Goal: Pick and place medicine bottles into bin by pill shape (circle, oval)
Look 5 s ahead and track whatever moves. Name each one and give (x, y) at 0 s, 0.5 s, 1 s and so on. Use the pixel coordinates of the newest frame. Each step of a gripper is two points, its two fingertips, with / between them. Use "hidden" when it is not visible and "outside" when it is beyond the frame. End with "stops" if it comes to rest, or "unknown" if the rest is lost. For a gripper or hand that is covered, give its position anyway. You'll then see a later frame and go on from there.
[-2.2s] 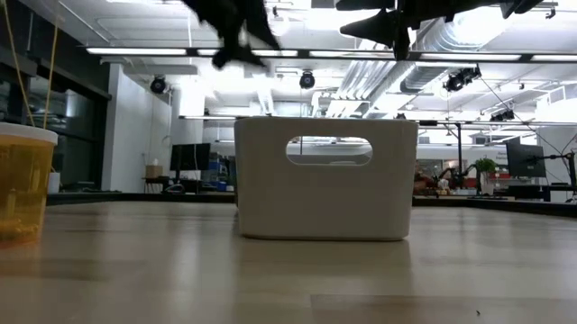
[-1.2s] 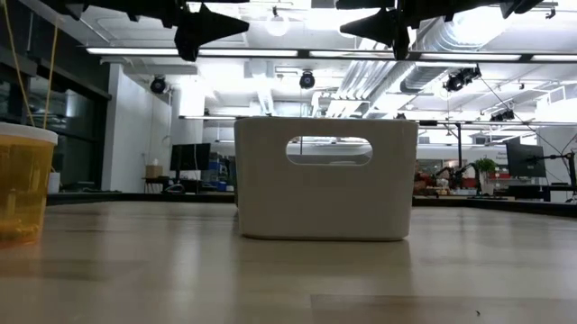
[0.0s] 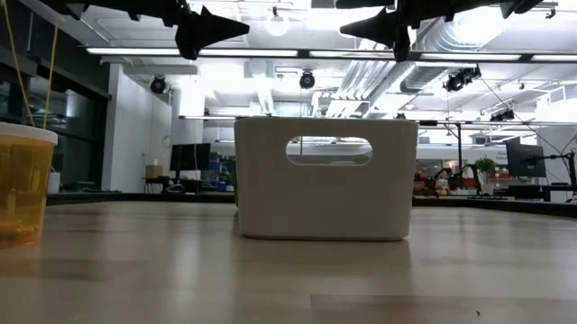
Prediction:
amber pill bottle with white cap: (9, 184) (9, 184) (9, 184) (9, 184) (9, 184) (9, 184) (9, 184) (9, 184) (12, 184) (172, 87) (258, 17)
robot's left gripper: (251, 29)/outside (253, 27)/outside (207, 40)/(189, 2) (137, 45)/outside (116, 55)/outside (71, 113)/outside (72, 146)/outside (77, 166)/outside (70, 161)/(22, 158) (179, 83)/(169, 78) (247, 18)/(253, 2)
robot's right gripper: (336, 7)/(340, 29) (337, 12)/(340, 32) (338, 18)/(341, 36) (338, 22)/(342, 40) (339, 27)/(343, 44) (340, 30)/(343, 47) (341, 33)/(344, 49) (341, 33)/(344, 49) (341, 35)/(345, 51) (343, 42)/(347, 57) (344, 47)/(348, 61)

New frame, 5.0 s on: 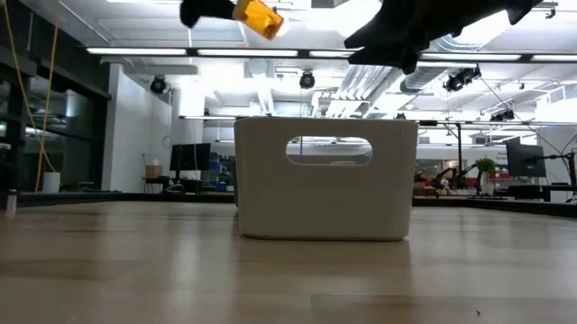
amber pill bottle with white cap: (258, 17) (269, 24) (270, 25) (270, 25) (270, 25) (273, 38) (281, 99) hidden hidden hidden hidden
robot's left gripper: (247, 18)/(253, 2) (259, 31)/(263, 6) (258, 35)/(262, 10) (258, 35)/(262, 10) (258, 34)/(262, 8) (258, 42)/(263, 18) (267, 87)/(277, 78) (264, 154)/(273, 153) (267, 159)/(276, 160) (265, 126)/(277, 121) outside
robot's right gripper: (344, 47)/(348, 61) (342, 35)/(344, 51) (341, 34)/(344, 51) (341, 33)/(344, 51) (341, 33)/(344, 51) (336, 8)/(340, 27) outside/(343, 5) outside/(342, 6) outside/(342, 6) outside/(342, 6) outside/(341, 11)

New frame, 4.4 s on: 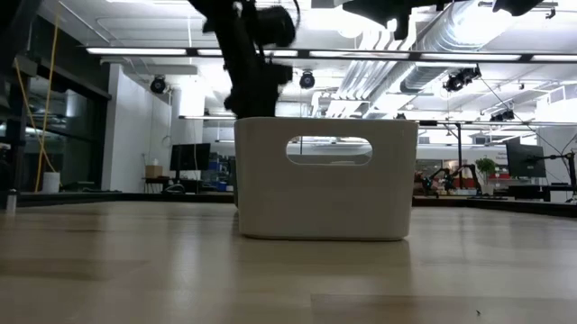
robot's left gripper: (259, 142)/(270, 141) (275, 16)/outside outside (195, 31)/(195, 31) (165, 39)/(165, 39) (152, 52)/(152, 52) (146, 79)/(146, 79) (151, 88)/(151, 88) (150, 87)/(150, 87) (149, 83)/(149, 83) (144, 74)/(144, 74)
robot's right gripper: outside/(342, 6) outside/(341, 9) outside/(341, 11) outside/(340, 13) outside/(340, 12) (336, 6)/(336, 7) (336, 6)/(336, 6) (388, 32)/(388, 32) (448, 51)/(448, 51) (457, 61)/(457, 61) (456, 77)/(456, 77)

